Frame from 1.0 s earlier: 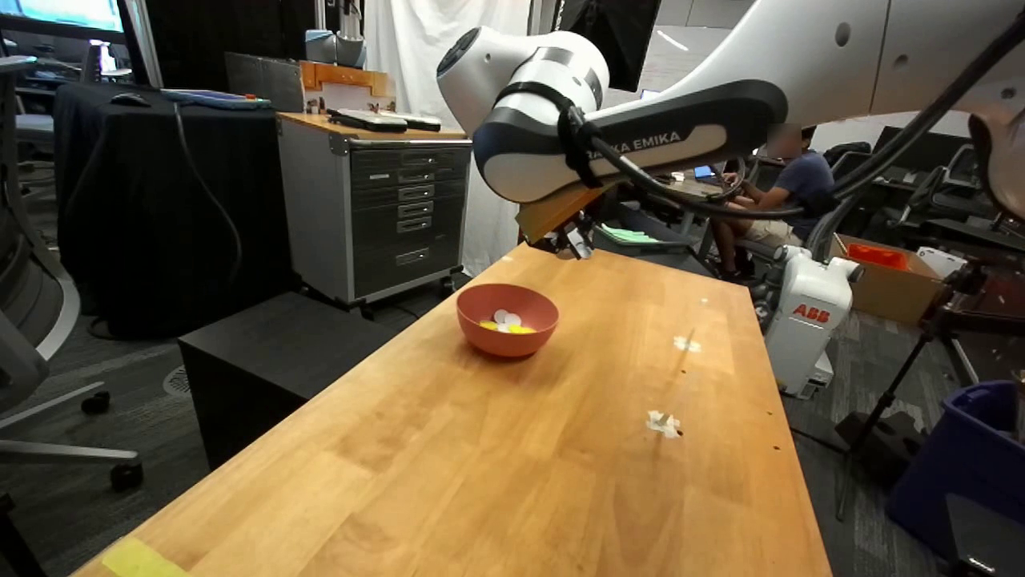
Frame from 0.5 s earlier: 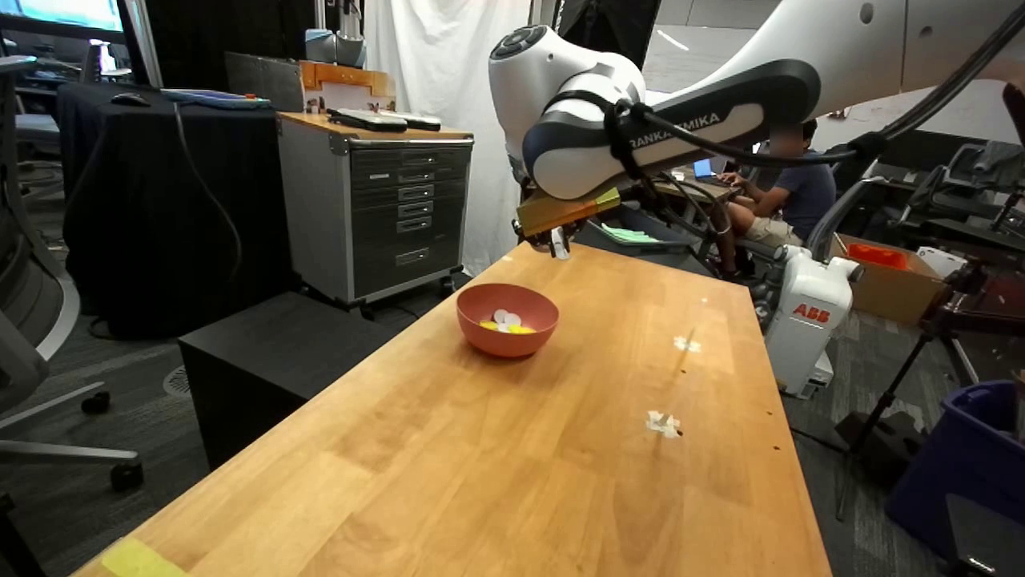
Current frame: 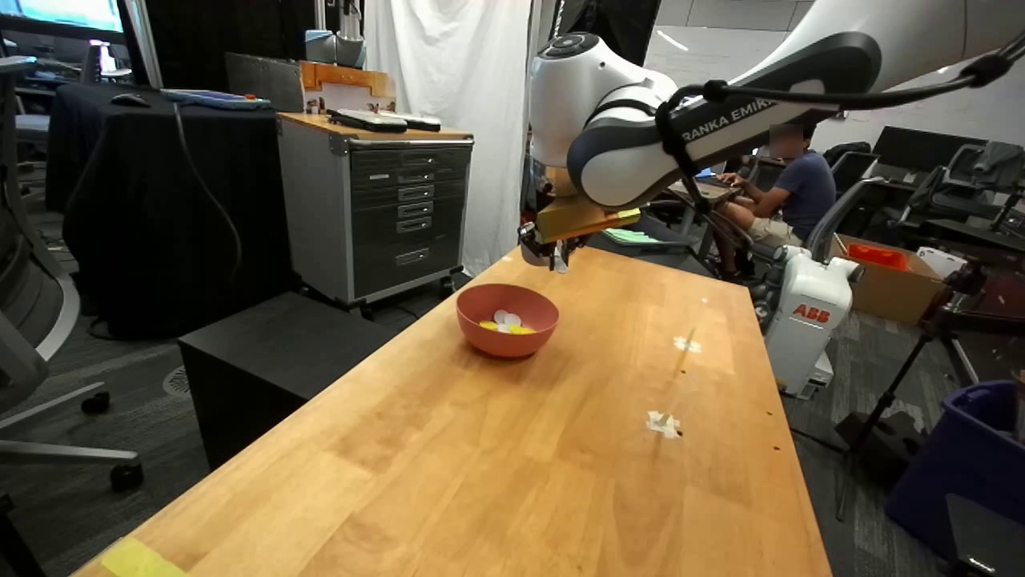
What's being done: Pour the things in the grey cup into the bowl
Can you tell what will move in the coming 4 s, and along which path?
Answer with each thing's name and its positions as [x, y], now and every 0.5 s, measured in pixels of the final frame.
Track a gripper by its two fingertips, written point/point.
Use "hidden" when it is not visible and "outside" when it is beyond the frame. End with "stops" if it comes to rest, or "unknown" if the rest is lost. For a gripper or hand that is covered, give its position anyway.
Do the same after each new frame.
grey measuring cup: [541, 244] [573, 274] [605, 305] [627, 327] stops
gripper: [564, 263]/[553, 266] [594, 293]/[582, 296] [647, 335]/[636, 338] [665, 349]/[649, 353] [680, 339]/[636, 351] [681, 286]/[631, 297] [678, 282]/[633, 293] [700, 256]/[662, 268] [701, 258]/[664, 271]

